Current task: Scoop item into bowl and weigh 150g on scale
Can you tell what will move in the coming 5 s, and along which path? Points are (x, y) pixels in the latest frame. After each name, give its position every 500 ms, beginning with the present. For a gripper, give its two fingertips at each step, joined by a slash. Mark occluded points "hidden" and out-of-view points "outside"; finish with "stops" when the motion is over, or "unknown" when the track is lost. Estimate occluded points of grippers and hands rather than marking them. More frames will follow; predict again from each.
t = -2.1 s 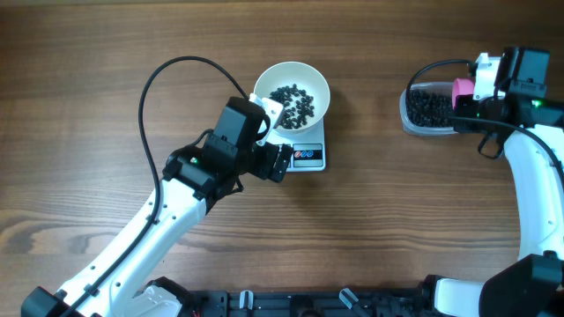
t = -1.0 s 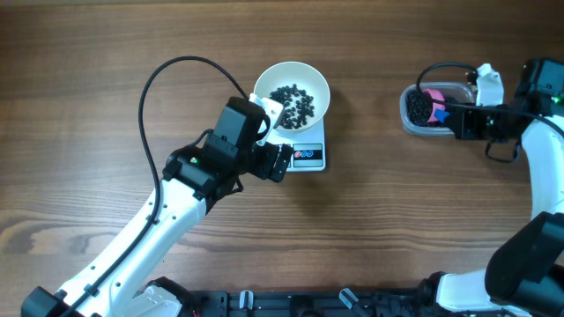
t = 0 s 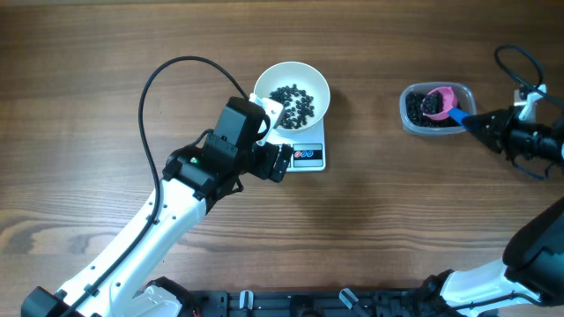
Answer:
pink scoop with blue handle: (444, 105) (411, 80) (337, 64) (309, 65) (308, 63) (312, 58) (354, 41) (425, 45) (459, 110) (433, 110) (433, 108)
right gripper: (465, 115)/(462, 122) (440, 95)/(436, 102) (370, 77)/(366, 85) (334, 78)/(331, 84) (331, 80)/(327, 86) (337, 76)/(332, 83) (376, 63)/(371, 68) (441, 66)/(435, 71) (465, 118)/(463, 124) (442, 117)/(439, 123) (448, 116)/(444, 123)

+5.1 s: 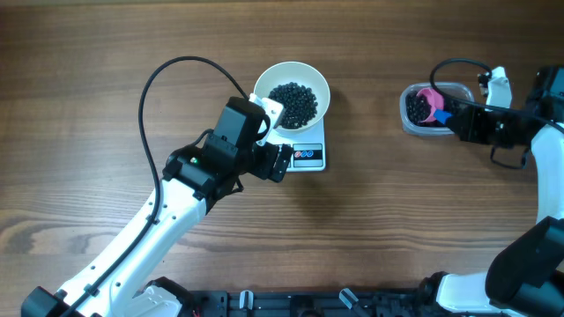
pink scoop with blue handle: (433, 107) (436, 105) (440, 91) (387, 76) (315, 74) (311, 66) (306, 59) (347, 43) (433, 52) (464, 103) (456, 104)
right gripper: (449, 116)/(445, 123) (454, 116)/(450, 123) (464, 106)/(459, 112) (416, 93)/(412, 99) (347, 88)/(343, 94) (340, 84)/(336, 90) (332, 81)/(328, 86) (365, 69)/(360, 73) (440, 76)/(436, 80) (469, 114)/(466, 120) (463, 115)/(460, 121)

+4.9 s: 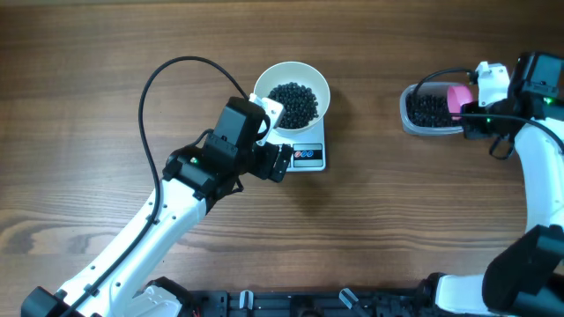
pink scoop with blue handle: (459, 104) (446, 106) (432, 109) (426, 111) (425, 112) (430, 107) (438, 97) (427, 73) (340, 67) (327, 70) (314, 72)
right gripper: (465, 114)/(463, 121) (455, 118)/(451, 124) (444, 121)/(440, 127) (439, 124)/(435, 131) (439, 128)/(434, 134) (447, 125)/(442, 132) (458, 118)/(452, 124) (448, 99)/(442, 105) (370, 89)/(365, 95) (355, 91)/(349, 97) (339, 92)/(333, 98)

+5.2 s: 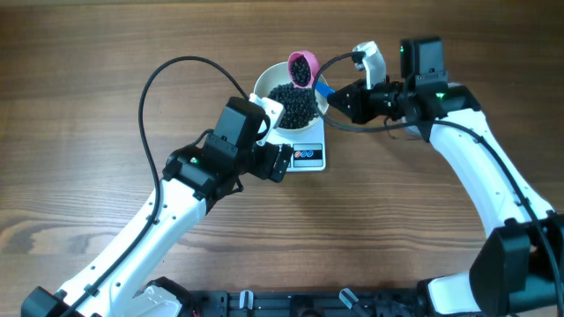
pink scoop with blue handle: (308, 73) (309, 69) (310, 66) (310, 62) (308, 57) (366, 43) (464, 23) (502, 13) (487, 29) (467, 73) (450, 105)
right gripper: (332, 92)/(327, 99) (334, 90)/(329, 96) (336, 89)/(331, 94) (337, 85)/(332, 91) (336, 81)/(332, 86) (385, 69)/(380, 73) (468, 52)/(462, 54) (500, 44)/(493, 45) (489, 59)/(482, 60) (471, 94)/(466, 98) (456, 120)/(452, 125)

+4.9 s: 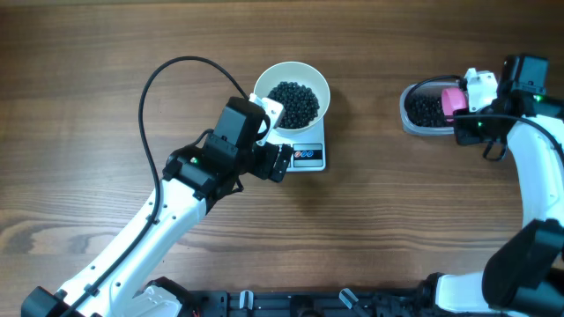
pink scoop with blue handle: (454, 106) (435, 106) (426, 111) (425, 113) (426, 108) (438, 104) (438, 82) (368, 73) (320, 75) (314, 73) (309, 71)
right gripper: (458, 120)/(455, 125) (445, 123)/(440, 128) (438, 128)/(434, 134) (438, 129)/(433, 136) (441, 127)/(435, 133) (454, 125)/(448, 131) (456, 110)/(449, 116) (391, 98)/(385, 104) (345, 96)/(340, 102) (338, 96)/(333, 101) (333, 95)/(327, 100)

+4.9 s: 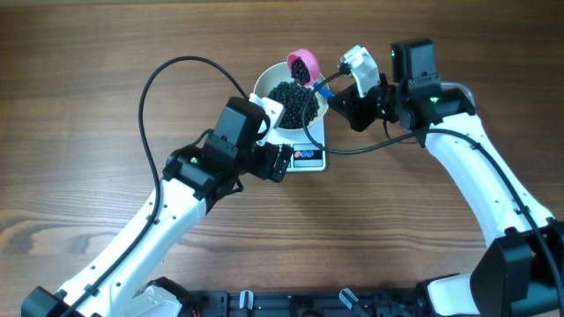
pink scoop with blue handle: (308, 71) (310, 71) (308, 71) (308, 72) (304, 73) (312, 60) (378, 54) (469, 72) (429, 71) (328, 23) (293, 81)
right gripper: (332, 95)/(327, 100) (334, 95)/(328, 100) (332, 94)/(327, 100) (332, 95)/(327, 101) (329, 97)/(325, 102) (334, 86)/(329, 91) (393, 83)/(386, 88) (473, 97)/(467, 102) (437, 93)/(432, 98) (352, 57)/(345, 63) (321, 101)/(317, 107)

